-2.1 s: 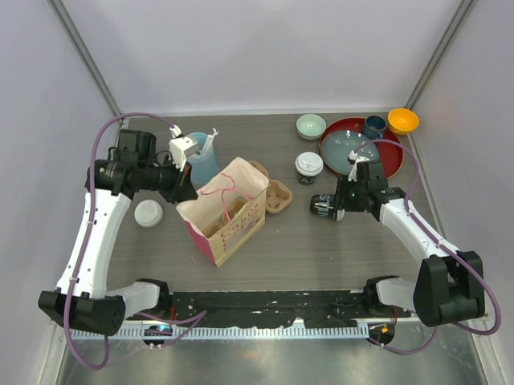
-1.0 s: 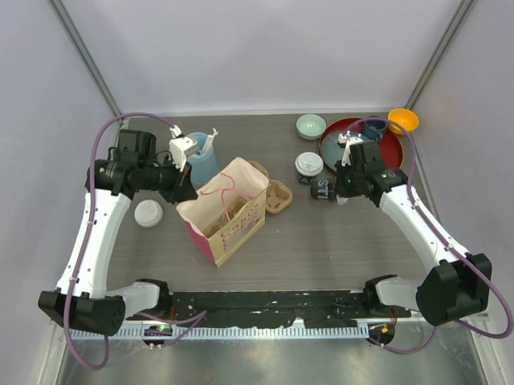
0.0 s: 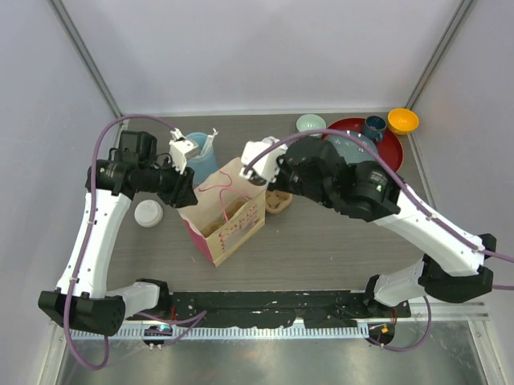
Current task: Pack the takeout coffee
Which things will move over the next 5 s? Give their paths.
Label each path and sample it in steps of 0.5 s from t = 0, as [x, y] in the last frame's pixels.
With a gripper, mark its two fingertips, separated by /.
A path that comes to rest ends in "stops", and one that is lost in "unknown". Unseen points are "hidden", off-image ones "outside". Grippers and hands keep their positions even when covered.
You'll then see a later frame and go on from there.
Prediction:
paper bag with pink handles: [223, 212] [225, 212] [226, 212] [228, 213] [231, 213] [233, 214] [236, 214] [239, 214] [235, 210] [229, 205] [226, 199]
black coffee cup with white lid: [255, 163] [248, 171] [244, 183] hidden [238, 211] [239, 209] [245, 210] [249, 210] hidden hidden hidden
robot's left gripper: [193, 196]/[198, 201] [197, 197]/[197, 197] [198, 194]/[198, 194] [199, 195]/[199, 195] [186, 169]/[205, 187] [202, 199]/[210, 225] [222, 226]/[225, 239] [225, 246]/[225, 246] [222, 254]/[222, 254] [210, 244]/[210, 263] [205, 233]/[210, 254]
robot's right gripper: [278, 166]/[279, 164] [258, 180]/[258, 178] [254, 195]/[254, 193] [242, 206]/[242, 204] [243, 207]/[243, 205] [246, 203]/[246, 202] [254, 206]/[254, 204] [258, 204]/[258, 202] [248, 197]/[248, 196] [241, 192]/[241, 191] [232, 180]/[232, 179]

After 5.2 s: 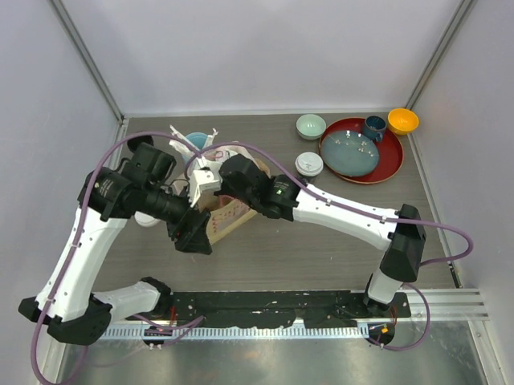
paper bag with pink handles: [225, 197] [224, 194] [226, 195] [239, 218] [236, 221] [238, 218] [237, 213] [232, 220] [230, 223] stops
black coffee cup with white lid: hidden hidden hidden hidden hidden [235, 214] [235, 213] [225, 220] [222, 219] [218, 220] [213, 222]
robot's left gripper: [204, 227]/[211, 246] [206, 215]/[213, 227] [200, 203]/[206, 217] [186, 200]/[197, 218] [192, 188]/[207, 207] [194, 197]/[207, 220] [204, 204]/[206, 206] [207, 209]/[207, 209] [211, 210]/[211, 210] [210, 212]/[210, 212] [208, 216]/[208, 216]
robot's right gripper: [230, 178]/[231, 176] [235, 190]/[235, 188] [237, 194]/[237, 193] [251, 220]/[251, 218] [248, 218]/[248, 216] [246, 205]/[246, 204] [244, 207]/[245, 205] [238, 227]/[238, 226] [226, 227]/[225, 226] stops

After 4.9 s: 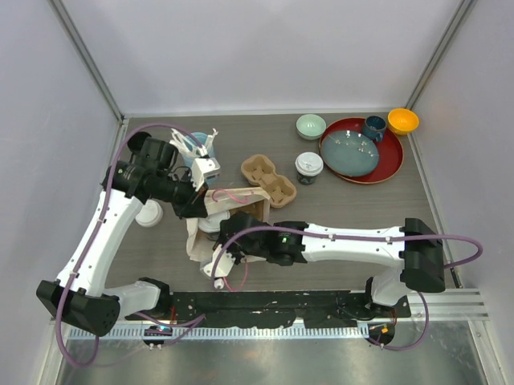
paper bag with pink handles: [228, 225] [229, 225] [229, 219] [224, 207] [223, 205] [222, 210] [226, 202] stops
black coffee cup with white lid: [214, 223] [213, 220] [211, 216] [208, 209] [207, 208] [214, 213] [224, 210] hidden hidden hidden hidden
robot's left gripper: [208, 215]/[208, 215] [210, 217]/[210, 217] [211, 215]/[211, 215] [206, 205]/[206, 205] [206, 202]/[206, 202] [203, 205]/[203, 205] [200, 198]/[200, 198] stops
robot's right gripper: [222, 225]/[221, 224] [224, 218]/[223, 218] [218, 212]/[217, 212] [216, 204]/[215, 204] [214, 204]/[213, 204] [223, 218]/[222, 218] [234, 221]/[233, 219] [240, 187]/[240, 185] [246, 187]/[246, 186] [241, 199]/[241, 198] [236, 198]/[233, 181]

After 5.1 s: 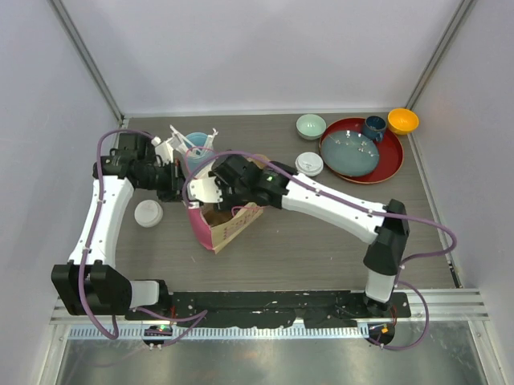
robot's right gripper: [234, 196]/[231, 178] [219, 182]/[222, 158] [219, 151]/[235, 126] [303, 104]/[332, 101] [325, 137]/[346, 139] [289, 171]/[303, 158] [314, 178]/[316, 159] [310, 177]/[309, 163] [309, 177]/[308, 164] [309, 174]/[307, 164] [308, 170]/[307, 165]

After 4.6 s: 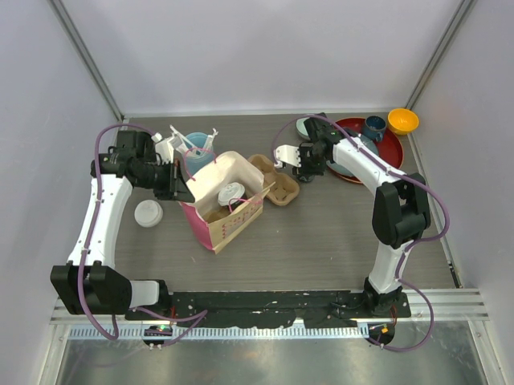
black coffee cup with white lid: [308, 167] [308, 165] [308, 167] [303, 149] [275, 132] [231, 168] [208, 196] hidden hidden hidden hidden
robot's right gripper: [309, 174]/[307, 164] [308, 170]/[307, 165] [308, 171]/[308, 166] [311, 165]/[311, 161] [276, 135]/[276, 129] [236, 183]/[233, 178] [217, 211]/[213, 207] [217, 217]/[213, 214] [217, 233]/[214, 231] [215, 234]/[212, 231] [220, 236]/[207, 225]

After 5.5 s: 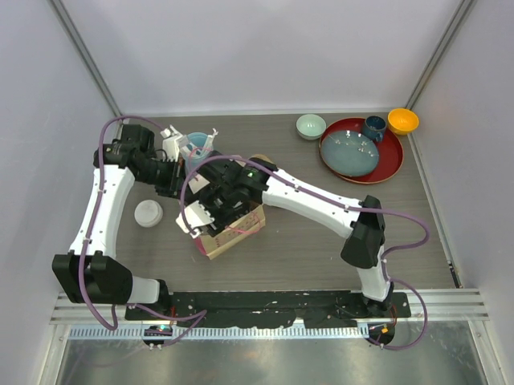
robot's left gripper: [195, 199]/[195, 199] [194, 199]/[194, 199] [193, 198]/[194, 198] [193, 198]/[193, 198] [194, 198]/[194, 198] [195, 198]/[196, 198] [186, 185]/[197, 188] [176, 166]/[194, 173] [163, 135]/[171, 136] [169, 129]/[176, 129] [172, 127]/[179, 128]
robot's right gripper: [211, 225]/[198, 208] [215, 220]/[197, 194] [220, 208]/[208, 178] [221, 175]/[227, 140] [231, 155]/[248, 124] [235, 154]/[257, 131] [238, 157]/[259, 135] [261, 137]/[287, 123] [271, 140]/[296, 126] [268, 142]/[292, 129] [269, 145]/[292, 131]

